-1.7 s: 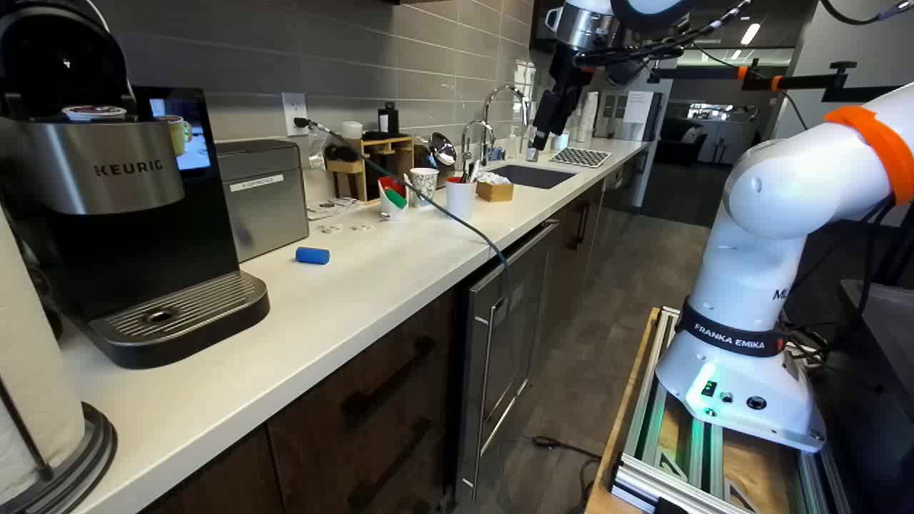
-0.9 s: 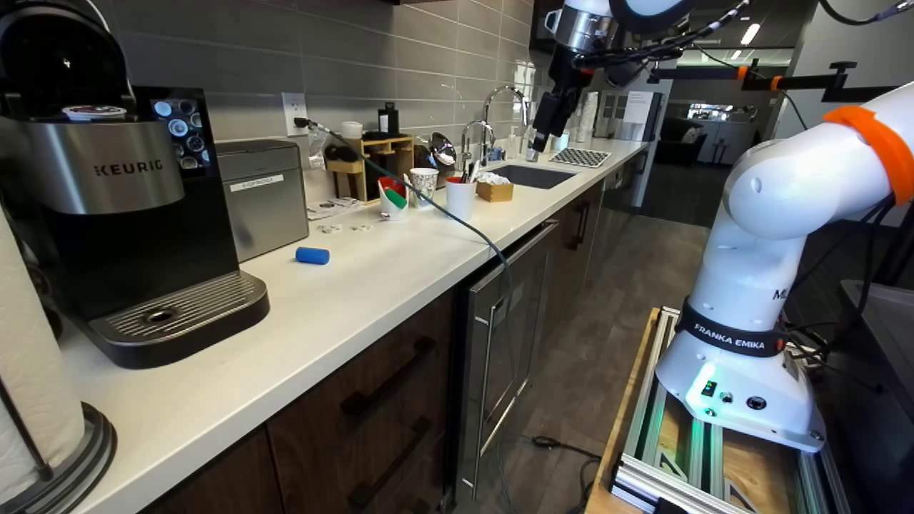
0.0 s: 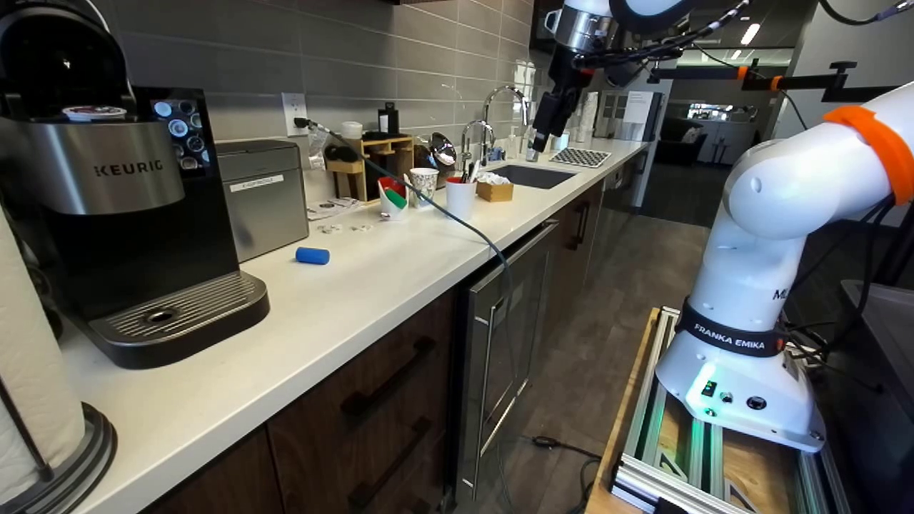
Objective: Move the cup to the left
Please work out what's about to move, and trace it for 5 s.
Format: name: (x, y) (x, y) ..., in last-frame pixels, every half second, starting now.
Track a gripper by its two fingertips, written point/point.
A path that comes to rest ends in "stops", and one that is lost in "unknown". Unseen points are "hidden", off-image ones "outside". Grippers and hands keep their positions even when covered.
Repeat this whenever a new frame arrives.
gripper: (554, 136)/(538, 151) (554, 136)/(538, 151) (554, 136)/(538, 151) (572, 134)/(554, 147) (613, 130)/(597, 139) (613, 128)/(597, 138) (590, 116)/(574, 127) (496, 108)/(483, 119) (464, 106)/(450, 116) (462, 104)/(447, 115) (457, 110)/(443, 121)

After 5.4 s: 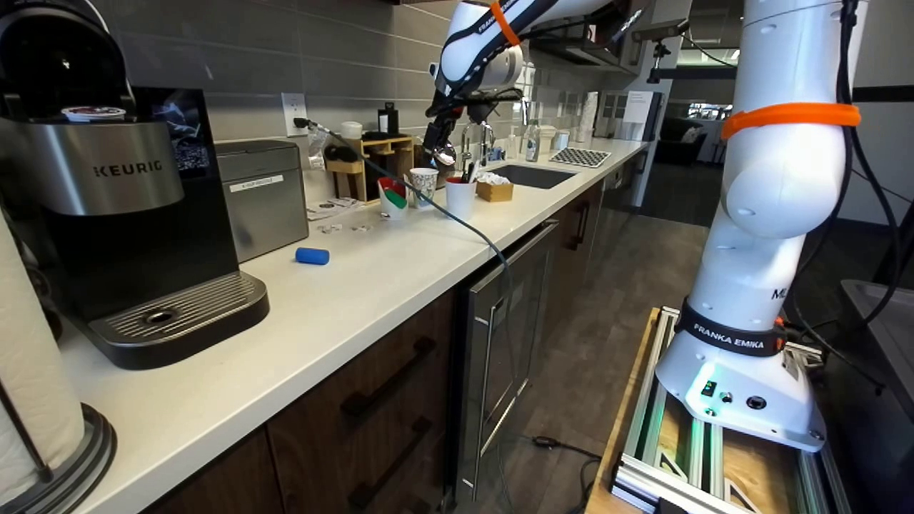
patterned paper cup: (423, 187) (423, 187) (423, 187) (424, 183) (425, 180) (426, 167) (426, 138) (424, 122) (421, 126) (406, 148) (378, 185)
gripper: (440, 146)/(428, 160) (435, 146)/(423, 161) (431, 153)/(421, 169) (429, 170)/(424, 182) (424, 176)/(422, 179) (419, 162)/(419, 162) (419, 108)/(419, 108) (433, 105)/(433, 105) (423, 107)/(423, 106) (414, 123)/(414, 123) (382, 179)/(382, 179)

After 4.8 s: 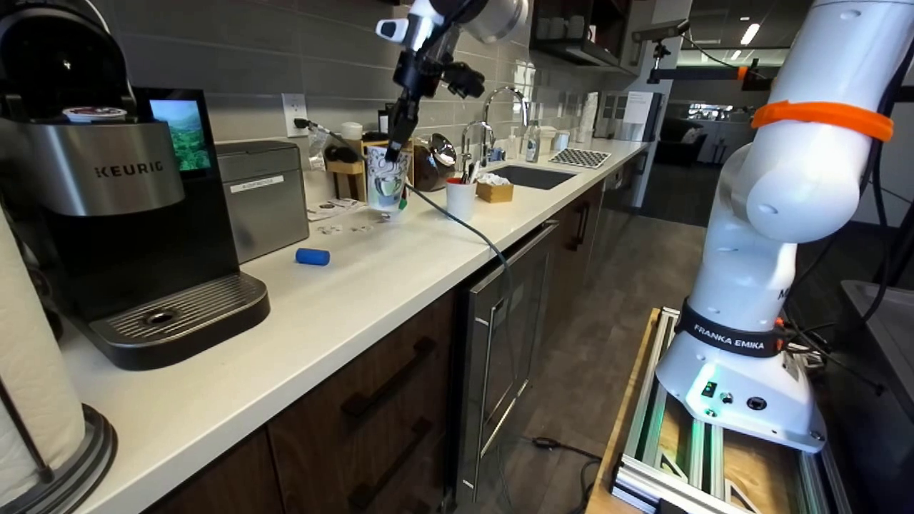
patterned paper cup: (386, 177) (366, 198) (353, 213) (350, 222) stops
gripper: (391, 159)/(391, 159) (370, 190)/(370, 191) (353, 204)/(354, 205) (349, 203)/(351, 209) (336, 163)/(346, 173) (363, 57)/(392, 61) outside outside outside outside outside

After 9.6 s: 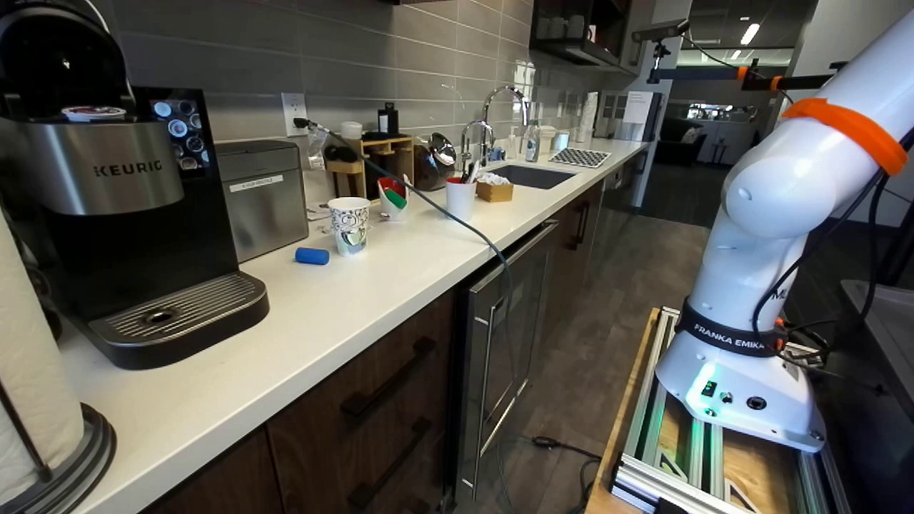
white paper bowl with blue pattern: hidden hidden hidden hidden (483, 89) (465, 126) (442, 176) (431, 197) (419, 212) (412, 205) (420, 215)
gripper: outside outside outside (509, 52)/(509, 53) (506, 63)/(507, 63) (488, 110)/(488, 110) (453, 159)/(454, 159) (451, 175)/(451, 175) (442, 189)/(442, 190) (428, 184)/(429, 184) (425, 184)/(432, 191)

